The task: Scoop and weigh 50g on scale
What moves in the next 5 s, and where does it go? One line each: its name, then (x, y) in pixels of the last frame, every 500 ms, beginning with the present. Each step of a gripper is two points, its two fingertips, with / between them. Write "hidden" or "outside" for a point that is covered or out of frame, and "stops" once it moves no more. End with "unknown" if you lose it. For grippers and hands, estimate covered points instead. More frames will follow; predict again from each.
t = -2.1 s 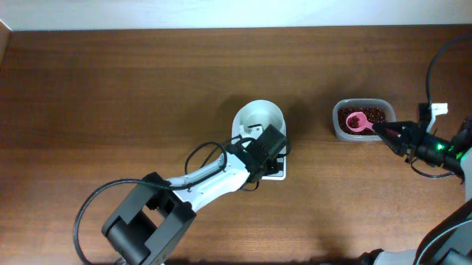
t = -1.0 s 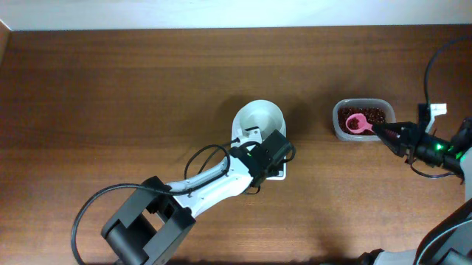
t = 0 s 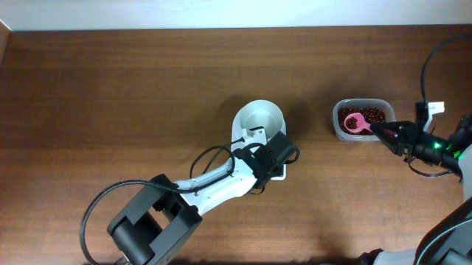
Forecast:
pink plastic scoop: (358, 124) (358, 124) (358, 124) (358, 124) (357, 126) (356, 128) (355, 128) (352, 127) (309, 124) (282, 115) (273, 111)
robot's left gripper: (264, 163)/(264, 163) (261, 167)/(261, 167) (196, 167)/(236, 159) (202, 149)/(236, 172) (192, 141)/(217, 174) (172, 138)/(201, 170) (181, 138)/(205, 174) stops
robot's right gripper: (371, 126)/(371, 126) (371, 126)/(371, 126) (371, 127)/(371, 127) (371, 127)/(371, 127) (370, 129)/(370, 129) (369, 130)/(369, 131) (369, 131)/(369, 131) (368, 130)/(368, 130) (318, 126)/(318, 126) (291, 113)/(291, 113) (279, 111)/(279, 111)

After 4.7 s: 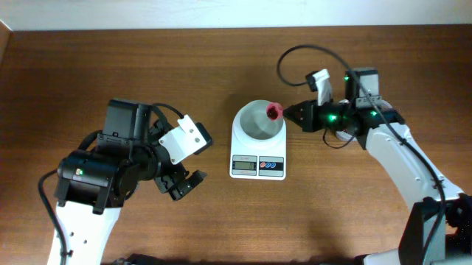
pink plastic scoop: (277, 112) (270, 110) (263, 112) (268, 105) (273, 98) (309, 100) (374, 118) (365, 126) (360, 128) (368, 125) (376, 127)
robot's right gripper: (284, 112)/(285, 112) (277, 112)/(277, 112) (270, 115)/(271, 114) (273, 114)/(273, 114) (276, 114)/(276, 114) (338, 97)/(338, 97) (376, 121)/(376, 121) (367, 130)/(367, 130) (359, 130)/(359, 130) (379, 125)/(379, 126) (385, 124)/(385, 125)

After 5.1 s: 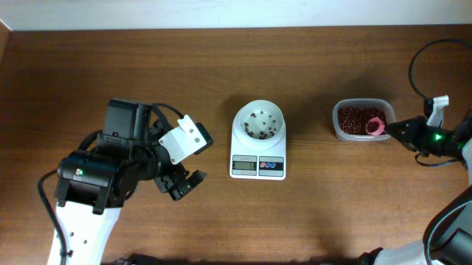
pink plastic scoop: (378, 127) (371, 116) (366, 106) (322, 110) (303, 111) (293, 110) (283, 111) (274, 113) (268, 114) stops
robot's right gripper: (386, 128)/(387, 128) (381, 118)/(382, 118) (380, 109)/(380, 109) (335, 111)/(335, 111) (305, 114)/(305, 114) (305, 109)/(305, 110) (285, 109)/(285, 109) (277, 112)/(277, 112) stops

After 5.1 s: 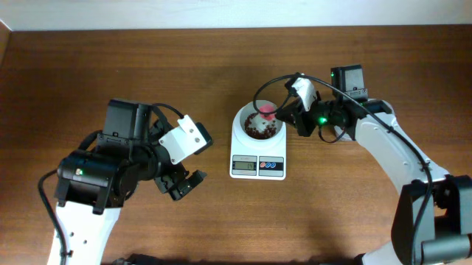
pink plastic scoop: (268, 113) (276, 107) (323, 84) (360, 103) (373, 115) (367, 121) (361, 122) (356, 123) (354, 124) (371, 121) (374, 121)
robot's right gripper: (277, 114)/(277, 114) (276, 110)/(277, 110) (307, 97)/(307, 97) (370, 113)/(370, 113) (384, 111)/(384, 110) (372, 121)/(372, 121) (353, 121)/(353, 121) (361, 123)/(361, 123) (359, 124)/(359, 124) (381, 122)/(381, 122) (383, 123)/(384, 123)

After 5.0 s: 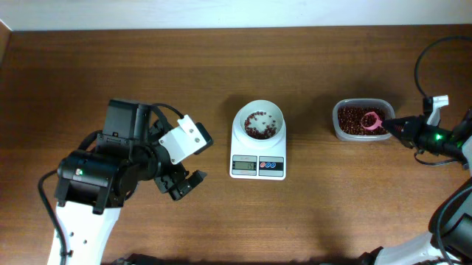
pink plastic scoop: (374, 121) (374, 118) (362, 111) (313, 112) (279, 112) (270, 110) (268, 107) (327, 91) (369, 118) (367, 130) (367, 130)
robot's right gripper: (383, 123)/(384, 123) (385, 120)/(385, 120) (380, 113)/(380, 113) (319, 112)/(319, 112) (280, 110)/(281, 110) (277, 108)/(277, 108) (271, 113)/(271, 113) (299, 99)/(299, 99) (384, 120)/(384, 120) (367, 130)/(367, 130) (372, 130)/(372, 130)

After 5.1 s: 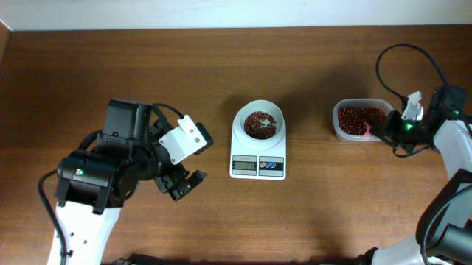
pink plastic scoop: (367, 130) (377, 129) (375, 122) (340, 118) (296, 115) (275, 111) (271, 106) stops
robot's right gripper: (372, 131)/(372, 131) (382, 132)/(382, 132) (386, 125)/(386, 125) (358, 118)/(358, 118) (307, 117)/(307, 117) (283, 108)/(283, 108) stops

